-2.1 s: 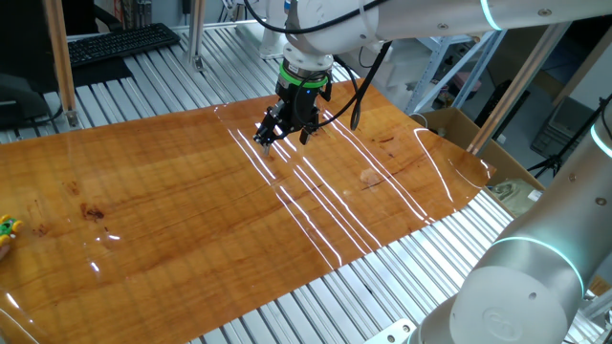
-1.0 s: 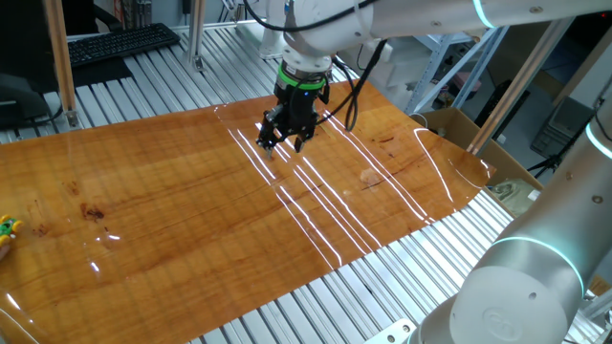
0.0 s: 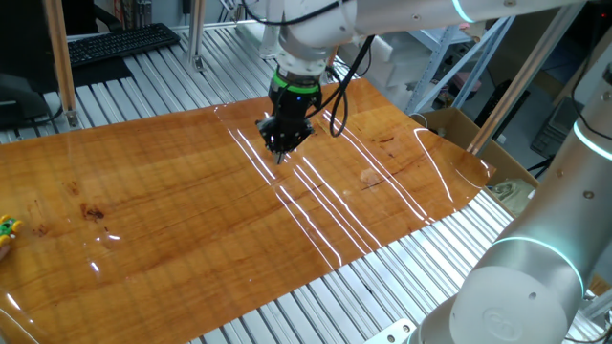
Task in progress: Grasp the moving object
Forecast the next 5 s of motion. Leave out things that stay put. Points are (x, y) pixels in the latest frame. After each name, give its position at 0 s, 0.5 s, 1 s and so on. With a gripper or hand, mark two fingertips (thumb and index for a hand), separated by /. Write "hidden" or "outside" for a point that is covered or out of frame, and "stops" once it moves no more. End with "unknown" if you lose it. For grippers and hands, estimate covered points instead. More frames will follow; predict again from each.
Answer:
gripper: (275, 162)/(275, 162) (264, 171)/(264, 171) (252, 179)/(252, 179) (244, 180)/(244, 180) (239, 179)/(239, 179) (240, 178)/(240, 178) (240, 178)/(240, 178) (239, 179)/(239, 179) (239, 178)/(239, 178) (235, 179)/(235, 179) (224, 177)/(225, 178)

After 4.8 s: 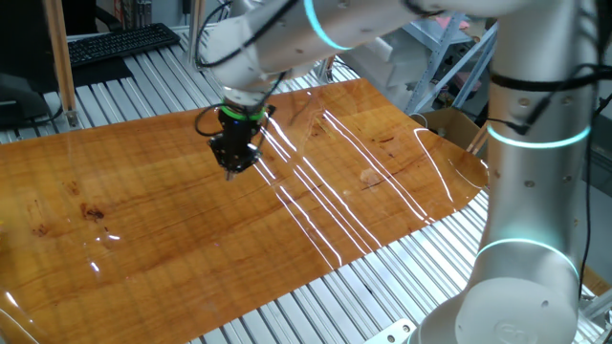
gripper: (227, 178)/(227, 178) (215, 175)/(220, 179) (204, 169)/(215, 181) (198, 159)/(211, 184) (189, 160)/(202, 187) (187, 162)/(202, 189) (185, 164)/(203, 190) (187, 173)/(204, 194) (201, 185)/(218, 207) (210, 199)/(228, 221) (216, 203)/(235, 226)

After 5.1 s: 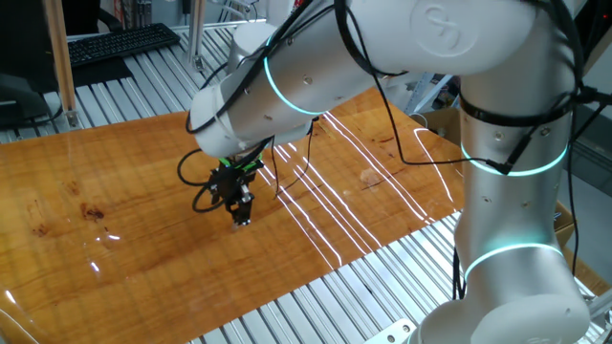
green and yellow toy car: hidden hidden hidden hidden hidden hidden hidden hidden hidden (431, 117) (414, 125)
human hand on the left: outside outside outside outside outside outside outside outside outside (436, 116)/(432, 109) (420, 124)/(416, 117)
gripper: (216, 203)/(234, 226) (208, 196)/(226, 219) (197, 186)/(215, 207) (192, 183)/(213, 199) (194, 182)/(216, 192) (201, 177)/(225, 183) (209, 173)/(233, 176) (228, 169)/(251, 169) (243, 168)/(264, 165) stops

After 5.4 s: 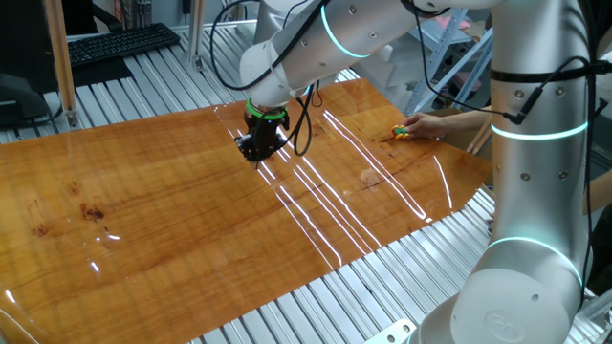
gripper: (253, 167)/(255, 166) (254, 167)/(254, 167) (254, 167)/(254, 167) (255, 167)/(255, 167) (263, 165)/(268, 165) (275, 157)/(295, 157) (291, 151)/(312, 153) (302, 146)/(323, 153) (308, 140)/(331, 156) (314, 139)/(331, 158) (318, 145)/(328, 161)

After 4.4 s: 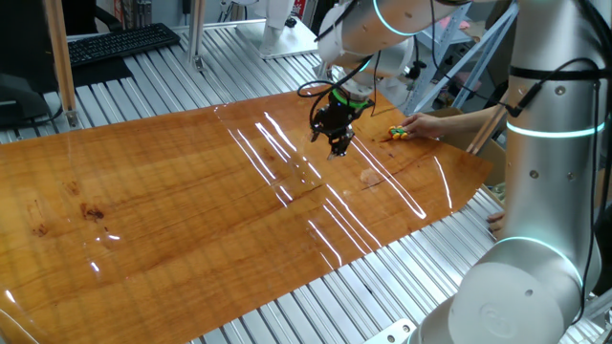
green and yellow toy car: (398, 132) (394, 130) (391, 129) (388, 128) (388, 129) (386, 130) (376, 132) (363, 134) (360, 135) hidden hidden
human hand on the left: (404, 130)/(402, 123) (401, 129)/(398, 122) (399, 128)/(394, 121) (397, 127)/(391, 120) (395, 127)/(390, 120) (393, 128)/(388, 122) (422, 116)/(415, 111) outside outside outside (377, 149)/(364, 146)

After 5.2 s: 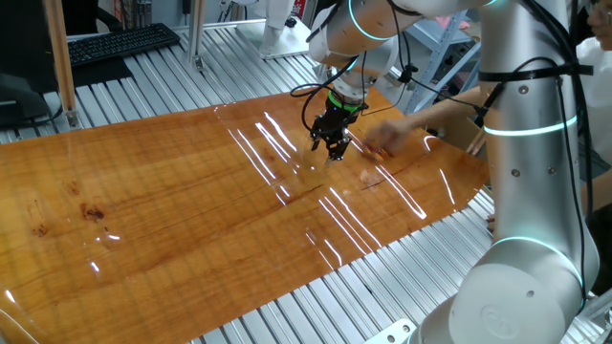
red toy car with orange wheels: (375, 154) (379, 170) (356, 163) (326, 157) (314, 158) (303, 158) (294, 154) (286, 152) (284, 151) stops
human hand on the left: (377, 149)/(364, 146) (384, 169)/(369, 166) (428, 130)/(412, 118) outside outside outside outside outside outside outside outside
gripper: (315, 149)/(328, 162) (315, 149)/(328, 162) (314, 149)/(327, 162) (312, 148)/(326, 164) (307, 153)/(320, 164) (302, 153)/(311, 159) (291, 150)/(301, 156) (283, 148)/(293, 153) (278, 148)/(291, 151) (274, 150)/(288, 150) (273, 152)/(286, 150)

